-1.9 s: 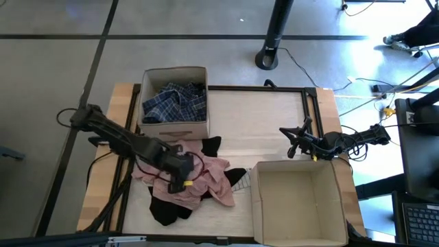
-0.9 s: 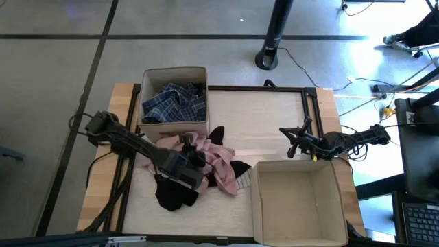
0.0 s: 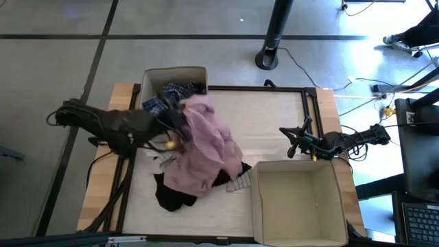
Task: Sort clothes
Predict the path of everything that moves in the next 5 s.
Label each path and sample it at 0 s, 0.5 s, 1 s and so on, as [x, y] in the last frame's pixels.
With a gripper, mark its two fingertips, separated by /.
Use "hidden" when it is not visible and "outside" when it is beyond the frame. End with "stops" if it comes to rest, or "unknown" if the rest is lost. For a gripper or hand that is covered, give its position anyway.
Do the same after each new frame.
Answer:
pink shirt: [202, 149] [175, 106] [147, 90] [162, 102] [166, 112] [167, 111] [167, 110] [168, 109] [169, 108] [169, 105] [169, 103]
robot's left gripper: [196, 101]/[197, 101] [142, 42]/[142, 43] [89, 7]/[90, 7] [161, 32]/[161, 32] [177, 77]/[178, 78] [176, 79]/[181, 85] [180, 104]/[182, 113] [183, 135]/[182, 144] [175, 120]/[174, 128] [174, 107]/[174, 111] [176, 109]/[176, 109]

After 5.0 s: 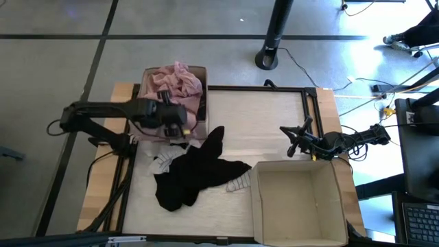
robot's left gripper: [176, 109]/[176, 109] [183, 76]/[183, 76] [182, 76]/[182, 76] [160, 125]/[160, 125] [181, 90]/[181, 90] [181, 101]/[181, 101] [180, 105]/[180, 105] [177, 91]/[177, 91] [179, 123]/[179, 123] [181, 128]/[181, 128] [181, 130]/[181, 130]
robot's right gripper: [280, 128]/[280, 127] [280, 128]/[280, 127] [280, 127]/[280, 126] [280, 127]/[281, 126] [280, 127]/[281, 126] [280, 127]/[280, 126] [280, 127]/[280, 126] [281, 126]/[281, 125] [286, 118]/[287, 118] [257, 104]/[257, 104] [209, 124]/[209, 124]

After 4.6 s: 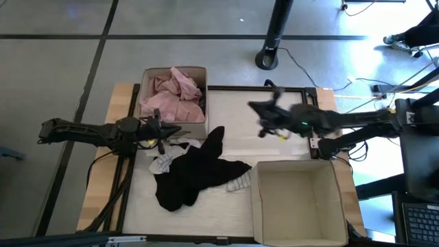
white sock: [187, 143] [187, 143] [187, 143] [186, 143] [185, 142] [185, 142] [193, 140] [200, 138] [230, 152] [266, 170] [298, 189]
robot's right gripper: [246, 104]/[247, 103] [204, 128]/[204, 127] [195, 143]/[192, 137] [190, 145]/[188, 139] [186, 143]/[185, 137] [188, 139]/[188, 137] [187, 134]/[187, 134] [203, 134]/[203, 134] [252, 151]/[252, 151] [292, 169]/[292, 169] [294, 178]/[294, 176]

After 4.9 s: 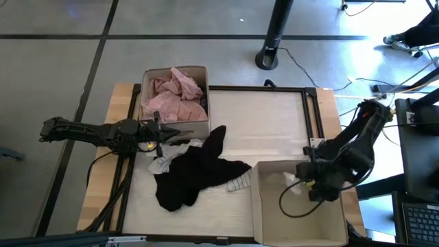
white sock: [295, 185] [296, 194] [289, 195] [289, 195] [289, 195] [289, 195] [287, 195] stops
striped white sock: [239, 181] [239, 181] [239, 181] [239, 181] hidden hidden hidden hidden [228, 159] [242, 165] [258, 172]
robot's left gripper: [181, 132]/[181, 132] [181, 132]/[181, 132] [181, 132]/[181, 132] [180, 132]/[180, 132] [180, 133]/[180, 133] [180, 133]/[180, 133] [181, 136]/[181, 136] [179, 148]/[179, 148] [179, 147]/[179, 147] [173, 151]/[173, 151] [173, 150]/[173, 150]
robot's right gripper: [295, 177]/[295, 177] [286, 178]/[285, 168] [228, 169]/[225, 158] [226, 187]/[221, 179] [233, 190]/[228, 183] [230, 183]/[229, 182] [224, 181]/[224, 181] [214, 170]/[214, 170] [227, 158]/[227, 158] [275, 179]/[275, 179] [280, 179]/[280, 179]

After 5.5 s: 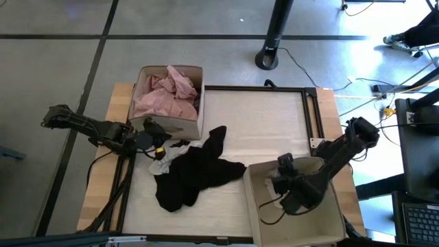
striped white sock: [162, 163] [162, 163] [162, 163] [162, 163] [164, 160] [177, 150] [193, 152] [200, 163] [204, 164] [243, 174] [273, 180]
robot's left gripper: [172, 135]/[172, 135] [172, 135]/[173, 137] [172, 146]/[173, 154] [159, 161]/[162, 168] [159, 160]/[160, 161] [169, 147]/[169, 147] [190, 149]/[190, 149] [197, 157]/[197, 158] [197, 156]/[197, 158] [176, 146]/[177, 154] [158, 156]/[160, 163]
robot's right gripper: [278, 169]/[278, 168] [282, 177]/[280, 166] [270, 193]/[272, 181] [268, 191]/[274, 180] [267, 188]/[272, 178] [261, 180]/[266, 172] [226, 163]/[224, 153] [203, 168]/[200, 156] [203, 162]/[203, 161] [241, 172]/[241, 172] [281, 179]/[281, 178]

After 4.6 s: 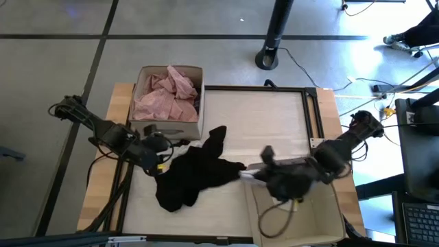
striped white sock: [252, 176] [279, 180] stops
white sock: [166, 152] [166, 152] [166, 153] [166, 154] [169, 153] [176, 155] [181, 158] [185, 165] [186, 166] [187, 165] [188, 163]
robot's left gripper: [170, 146]/[171, 154] [154, 158]/[157, 165] [156, 168]/[156, 174] [155, 170]/[155, 173] [159, 164]/[159, 164] [174, 157]/[174, 157] [182, 160]/[182, 160] [186, 157]/[186, 158] [187, 157]/[187, 158] [187, 159]/[187, 159] [190, 168]/[190, 169]
robot's right gripper: [253, 176]/[253, 176] [283, 178]/[283, 176] [289, 182]/[288, 171] [285, 182]/[284, 169] [268, 189]/[266, 176] [228, 167]/[226, 156] [195, 161]/[193, 149] [185, 164]/[184, 154] [184, 161]/[184, 160] [186, 164]/[184, 154] [181, 161]/[179, 146]

